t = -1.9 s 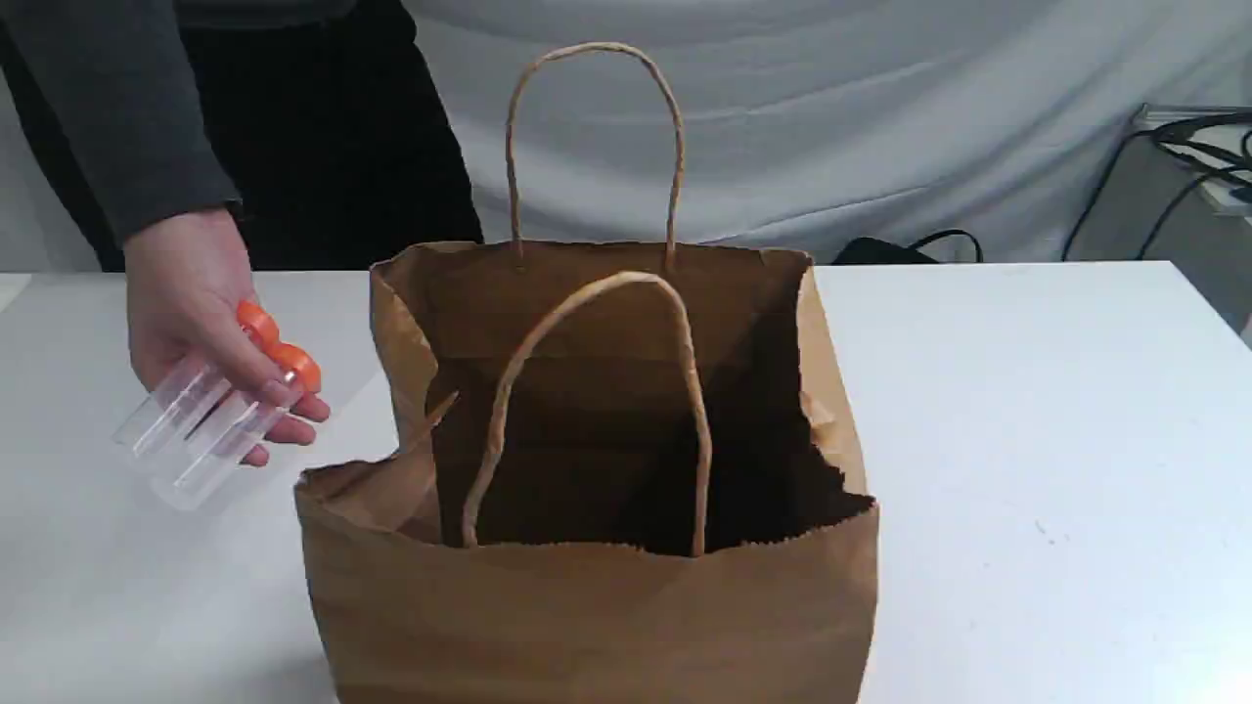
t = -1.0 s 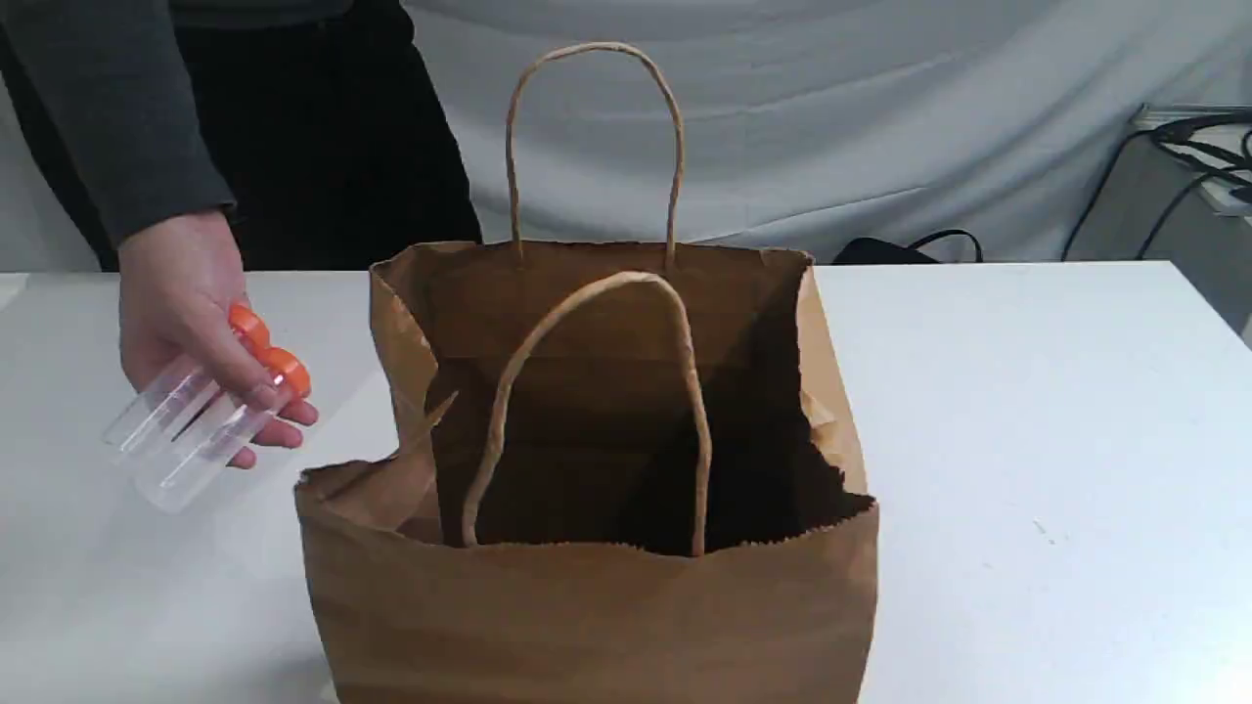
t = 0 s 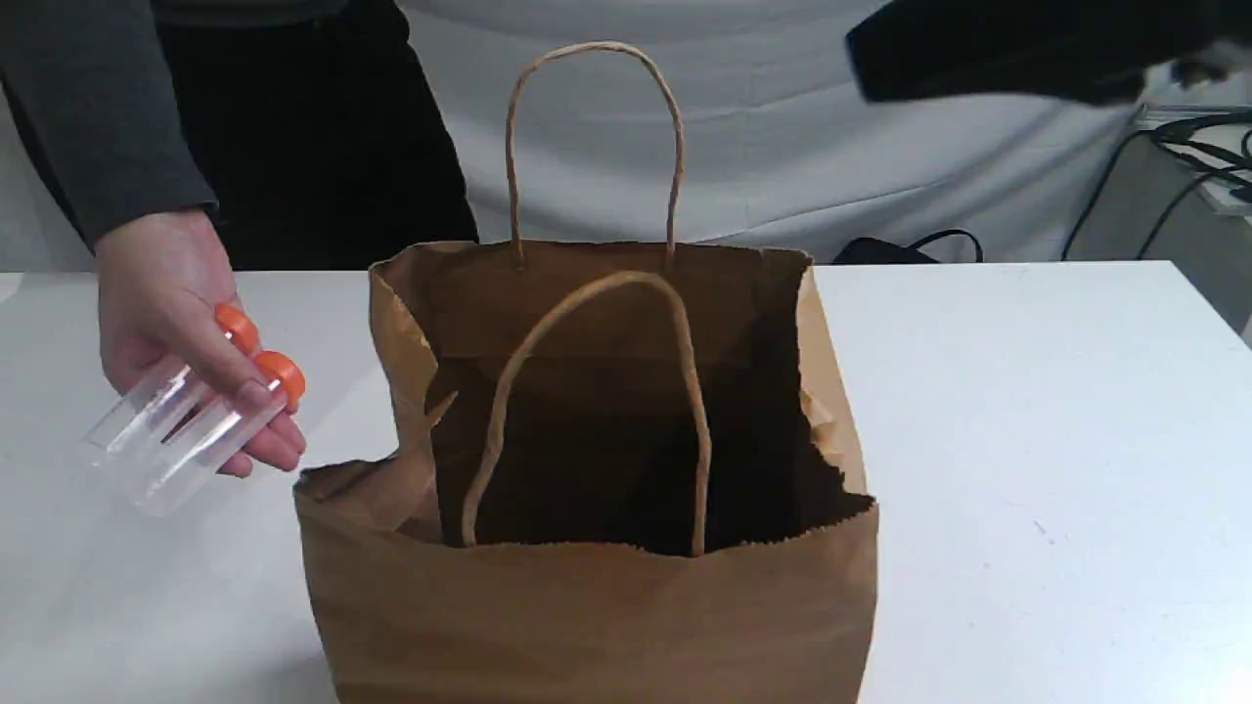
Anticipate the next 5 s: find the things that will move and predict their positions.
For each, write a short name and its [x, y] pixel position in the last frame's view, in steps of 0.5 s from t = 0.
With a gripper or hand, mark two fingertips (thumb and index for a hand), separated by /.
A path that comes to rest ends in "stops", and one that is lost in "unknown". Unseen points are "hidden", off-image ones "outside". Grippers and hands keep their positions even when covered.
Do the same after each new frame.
brown paper bag: [597, 493] [597, 493] [597, 493] [597, 493] [598, 491] [599, 493] [595, 500] [582, 514] [578, 514] [577, 514] [570, 508]
clear tube with orange cap: [217, 432] [244, 432] [251, 432] [248, 435] [242, 436] [242, 436] [243, 436] [243, 436] [246, 433] [244, 431] [258, 421]
clear tube with orange cap: [170, 387] [203, 390] [210, 392] [207, 396] [199, 397] [199, 396] [200, 395] [202, 396] [206, 394] [205, 392] [220, 384]
human hand: [260, 401]/[301, 448] [287, 397]/[327, 440] [294, 397]/[332, 438] [291, 402]/[329, 441] [283, 403]/[324, 442] [282, 403]/[324, 441] [282, 403]/[327, 440] [286, 405]/[327, 442] [287, 403]/[328, 444] [285, 401]/[328, 441] [294, 390]/[334, 427]
robot's left gripper: outside outside outside outside outside outside outside [221, 81]/[225, 81] [343, 243]/[385, 305] [389, 275]/[433, 329] [440, 337]/[445, 343]
robot's right gripper: [818, 101]/[875, 56] [686, 359]/[726, 262] [770, 372]/[804, 258] [647, 397]/[691, 300] [617, 380]/[623, 371] [623, 378]/[624, 376] [624, 401]/[626, 399] [612, 439]/[613, 437] stops

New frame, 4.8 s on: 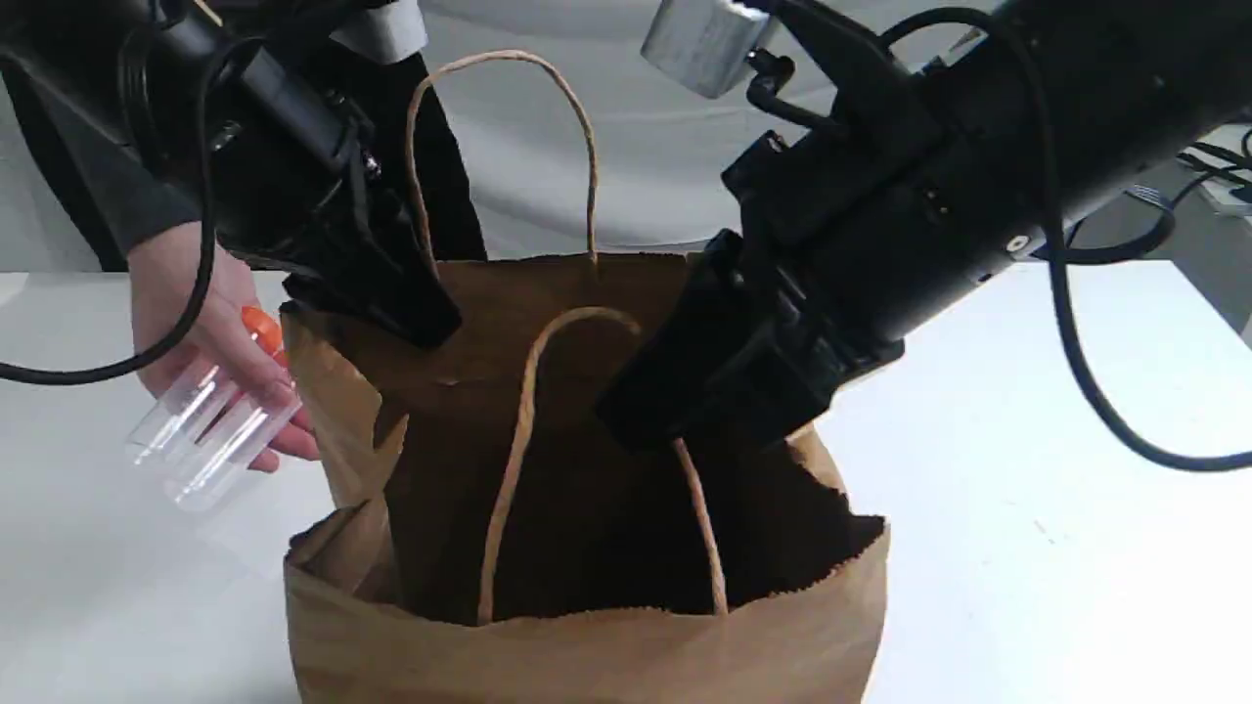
brown paper bag: [577, 514] [559, 499] [580, 494] [628, 495] [621, 492] [628, 444] [618, 362] [638, 383] [657, 404] [655, 420] [659, 420]
clear tube with orange cap: [243, 430] [282, 408] hidden hidden hidden hidden hidden hidden hidden hidden hidden
clear tube with orange cap: [203, 391] [244, 373] hidden hidden hidden hidden hidden hidden hidden hidden hidden
human hand: [284, 399]/[327, 438] [309, 377]/[346, 411] outside outside outside [327, 250]/[361, 275] [403, 207]/[434, 226] [590, 148]/[617, 156] [765, 92]/[788, 90] outside [1195, 86]/[1225, 90]
robot's left gripper: [421, 309]/[451, 343] [444, 341]/[444, 341] [435, 342]/[435, 342] [485, 374]/[485, 374] [490, 369]/[490, 369] [498, 250]/[498, 250] [501, 166]/[501, 166] [547, 222]/[547, 222] [549, 217]/[566, 219] [541, 212]/[587, 215] [511, 171]/[558, 179]
robot's right gripper: [609, 431]/[611, 430] [604, 419]/[606, 418] [527, 75]/[528, 74] [524, 40]/[526, 39] [527, 50]/[528, 49] [565, 56]/[566, 54] [606, 126]/[608, 125] [638, 180]/[639, 180] [662, 235]/[663, 235] stops

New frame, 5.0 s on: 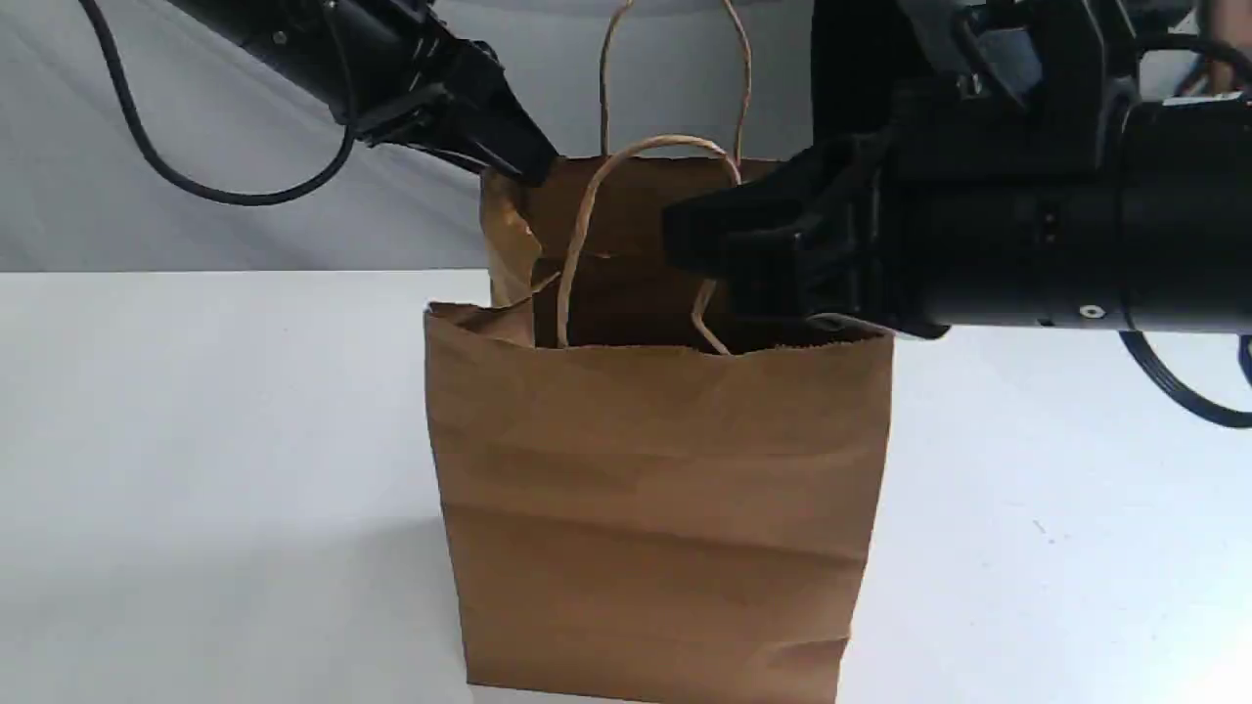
robot's left gripper: [511, 171]/[558, 179] [420, 132]/[475, 150] [387, 74]/[443, 95] [356, 103]/[413, 127] [432, 269]/[432, 270] [380, 315]/[380, 315] [207, 320]/[207, 320] [192, 330]/[192, 330] stops
robot's right gripper: [669, 234]/[670, 234] [638, 247]/[701, 228] [653, 263]/[743, 228] [825, 255]/[915, 204] [1044, 254]/[1044, 253] [1068, 239]/[1068, 239] [1051, 414]/[1051, 414] [1046, 400]/[1046, 400] [1046, 398]/[1046, 398] [1214, 252]/[1214, 252] outside

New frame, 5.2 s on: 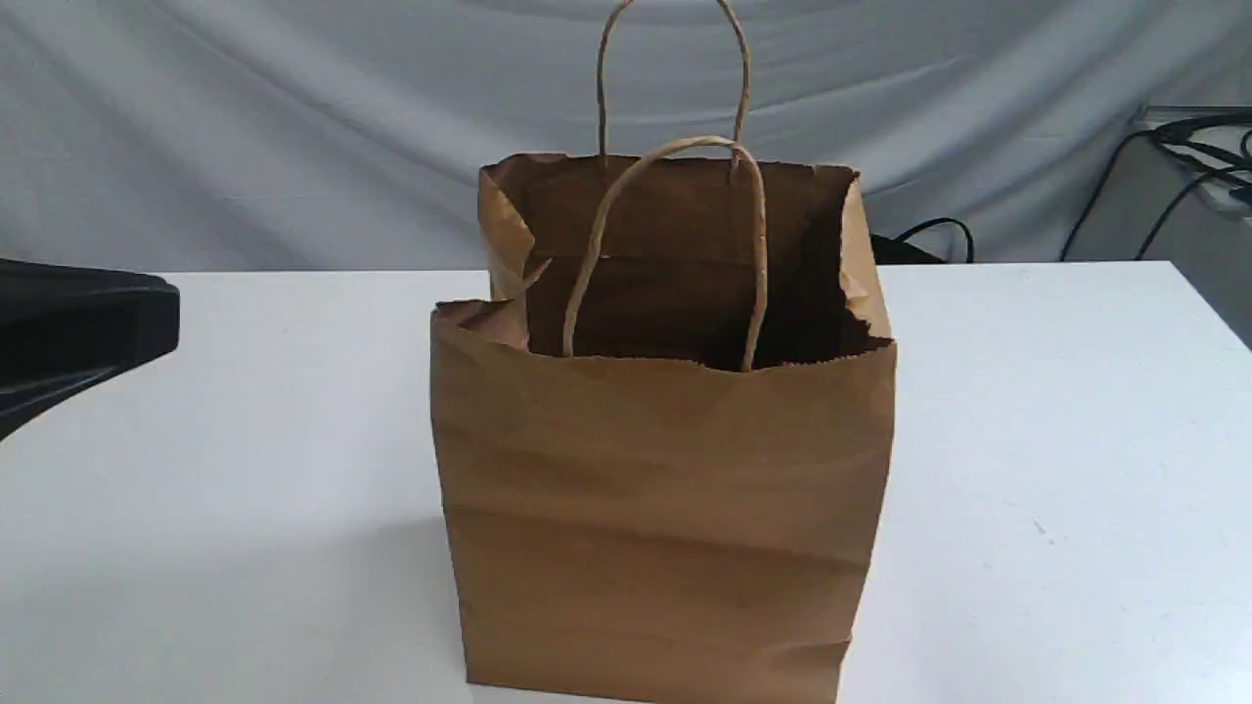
robot's left gripper: [191, 329]/[191, 329] [190, 330]/[190, 330] [190, 331]/[190, 331] [191, 331]/[191, 331] [191, 332]/[191, 332] [191, 332]/[191, 332] outside outside outside outside outside

